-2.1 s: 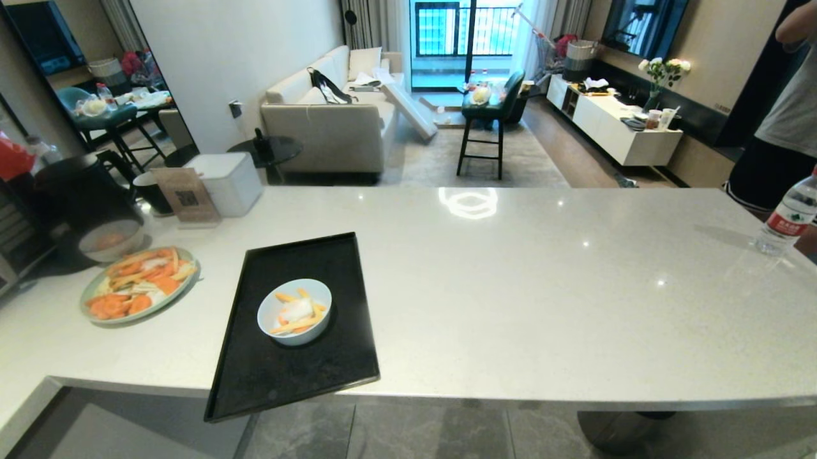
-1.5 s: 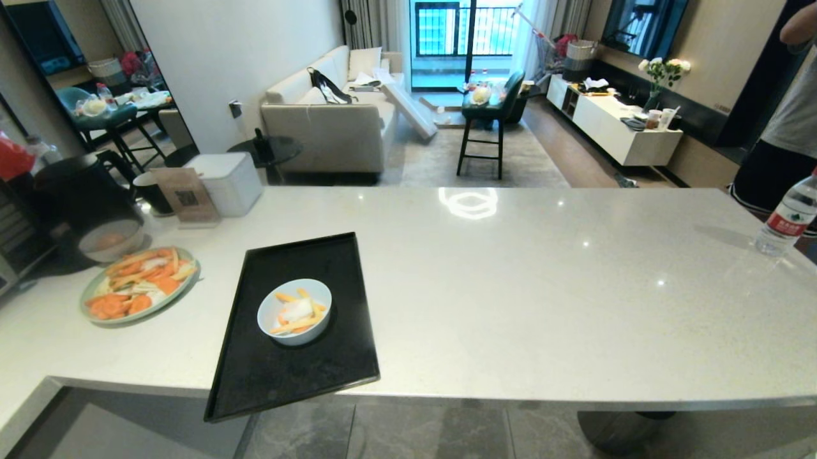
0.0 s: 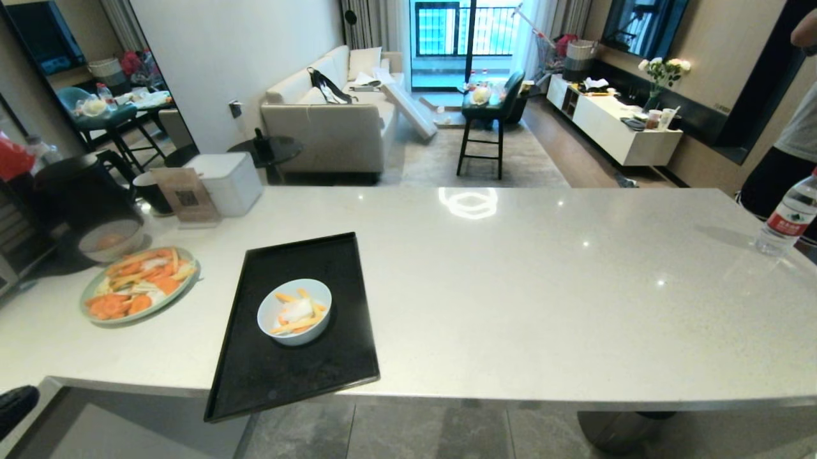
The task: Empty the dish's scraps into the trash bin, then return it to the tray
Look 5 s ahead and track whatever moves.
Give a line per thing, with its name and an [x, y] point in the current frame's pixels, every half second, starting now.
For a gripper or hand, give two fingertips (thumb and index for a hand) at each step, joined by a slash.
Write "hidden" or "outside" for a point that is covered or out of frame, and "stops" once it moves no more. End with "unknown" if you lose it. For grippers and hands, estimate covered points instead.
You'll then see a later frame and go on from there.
robot's left gripper: [39, 391]/[41, 391] [128, 342]/[130, 342] [152, 314]/[197, 322] [182, 282]/[239, 290] [184, 280]/[245, 283] [174, 294]/[239, 295] [197, 302]/[261, 304] [214, 303]/[273, 305] [221, 308]/[278, 311] stops

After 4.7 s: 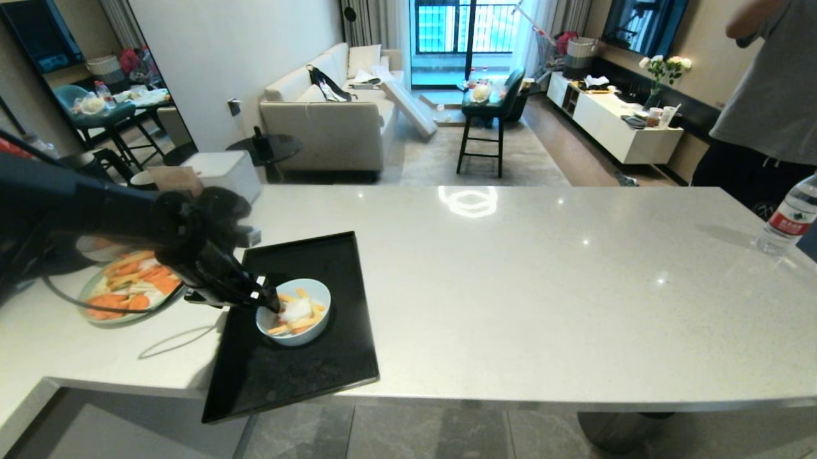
light blue bowl with food scraps: [295, 312] [295, 312] [295, 312] [295, 312] [280, 312] [281, 313] [279, 314] [269, 316] [253, 316] [218, 311] [159, 326]
person's hand: outside outside outside outside outside [803, 128]/[797, 147] [802, 128]/[796, 146] [797, 128]/[790, 146] [791, 129]/[783, 147] [788, 129]/[780, 147] [782, 129]/[775, 147]
robot's left gripper: [222, 307]/[278, 311] [222, 311]/[278, 314] [228, 312]/[284, 316] [235, 315]/[280, 318] [253, 318]/[255, 319] [254, 320]/[256, 320] [253, 318]/[255, 318] [247, 318]/[249, 318] [224, 317]/[226, 316] [191, 317]/[193, 317] [124, 333]/[127, 332]

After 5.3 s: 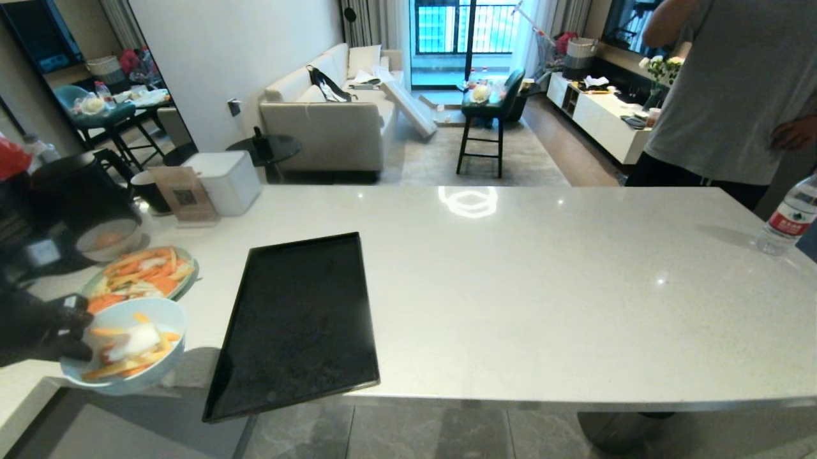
light blue bowl with food scraps: [124, 346] [110, 385] [105, 421] [104, 434] [105, 442] [104, 445] [103, 446] [103, 449] [104, 453] stops
person's hand: [779, 129]/[771, 147] [775, 127]/[768, 144] [773, 125]/[765, 142] [773, 123]/[765, 141] [776, 121]/[770, 139] [778, 120]/[772, 138] [787, 120]/[781, 138] [813, 123]/[807, 141] outside outside outside
robot's left gripper: [86, 360]/[89, 359] [54, 415]/[57, 414] [55, 456]/[58, 455] outside outside outside outside outside outside stops

